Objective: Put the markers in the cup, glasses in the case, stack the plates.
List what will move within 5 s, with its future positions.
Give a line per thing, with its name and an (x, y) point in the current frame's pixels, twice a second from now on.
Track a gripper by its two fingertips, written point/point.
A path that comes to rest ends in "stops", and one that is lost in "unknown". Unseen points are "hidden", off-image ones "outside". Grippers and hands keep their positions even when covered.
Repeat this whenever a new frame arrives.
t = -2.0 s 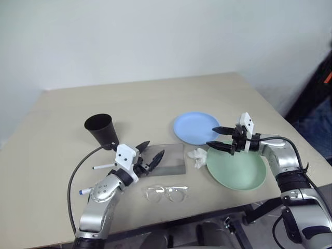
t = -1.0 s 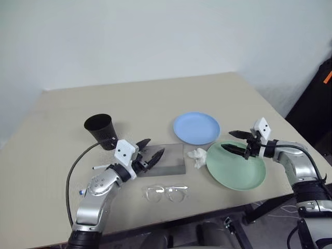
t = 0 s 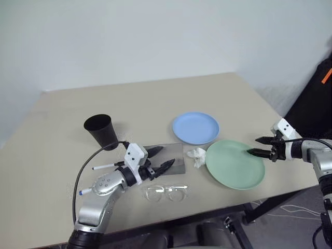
green plate: (236, 165) (236, 165) (234, 164) (224, 157) (213, 144) (201, 130) (197, 128) stops
crumpled white tissue: (198, 157) (198, 157) (195, 157) (193, 157) (195, 157) (198, 157) (198, 157) (198, 157) (198, 156) (199, 135) (198, 130)
right gripper: (255, 140)/(246, 151) (250, 145)/(242, 152) (246, 145)/(242, 148) (236, 138)/(234, 140) (227, 126)/(225, 128) (218, 115)/(216, 117) (218, 127)/(212, 135) (208, 144)/(205, 155) (203, 150)/(201, 159) (205, 135)/(204, 138) (205, 119)/(200, 126)

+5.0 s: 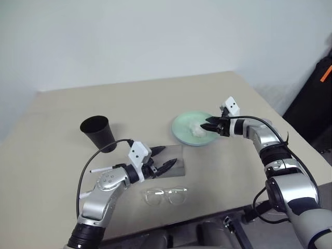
clear glasses: (166, 194) (166, 194) (166, 194) (166, 194) (167, 194) (166, 185) (164, 169) (161, 153) (160, 160) (160, 165) (160, 167)
left gripper: (166, 147)/(177, 159) (167, 160)/(173, 176) (168, 174)/(167, 194) (172, 179)/(169, 198) (171, 187)/(170, 193) (169, 179)/(169, 183) (167, 164)/(166, 167) (164, 148)/(163, 151) (161, 156)/(161, 159) (162, 159)/(162, 165) (163, 145)/(163, 152)
right gripper: (205, 119)/(200, 126) (200, 133)/(197, 143) (196, 140)/(195, 151) (195, 143)/(193, 153) (194, 144)/(192, 155) (196, 141)/(193, 152) (199, 136)/(195, 146) (202, 130)/(197, 140) stops

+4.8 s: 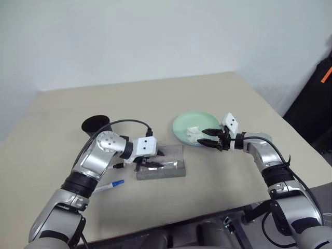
gray glasses case: (161, 161) (161, 161) (160, 167) (160, 170) stops
blue-capped marker: (101, 188) (101, 188) (101, 188) (101, 188) (101, 188) (100, 183) (99, 176) stops
left gripper: (164, 155)/(164, 166) (161, 129)/(161, 131) (155, 151)/(155, 154) (147, 168)/(147, 171) (124, 175)/(124, 177) (115, 182)/(115, 185) (109, 190)/(109, 193) (109, 174)/(109, 186) (106, 175)/(106, 189) (106, 175)/(105, 189) (105, 170)/(105, 183)
right gripper: (201, 131)/(197, 141) (197, 131)/(193, 141) (196, 131)/(193, 141) (195, 131)/(192, 141) (193, 132)/(190, 143) stops

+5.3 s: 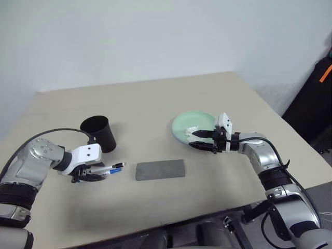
blue-capped marker: (98, 175) (98, 178) (98, 182) (98, 187) (99, 182) (99, 182) (99, 183) (102, 183) (115, 158) (96, 98) hidden
black-capped marker: (108, 168) (107, 172) (107, 176) (108, 179) (108, 174) (106, 170) stops
left gripper: (105, 165)/(105, 178) (107, 169)/(106, 183) (108, 174)/(107, 188) (109, 175)/(109, 190) (111, 168)/(111, 182) (111, 173)/(110, 187) (112, 177)/(112, 189) (116, 177)/(115, 182) (124, 149)/(125, 154) (96, 83)/(101, 86) (86, 87)/(97, 90)

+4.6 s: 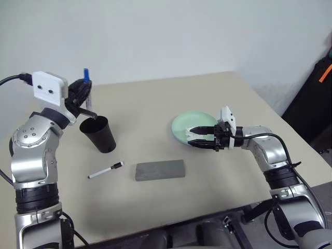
blue-capped marker: (88, 93) hidden hidden hidden (104, 132) (104, 132) (104, 132) (104, 132) hidden hidden (104, 132)
black-capped marker: (106, 170) (106, 170) (106, 170) (106, 170) (106, 170) (106, 170) (106, 170) (107, 172) (126, 144) (110, 119) (90, 102)
left gripper: (86, 79)/(92, 81) (86, 89)/(99, 92) (87, 99)/(105, 103) (97, 111)/(114, 120) (120, 132)/(129, 149) (115, 157)/(118, 173) (114, 162)/(115, 176) (114, 167)/(115, 173) (132, 139)/(132, 142) (112, 112)/(114, 114) (87, 93)/(92, 95)

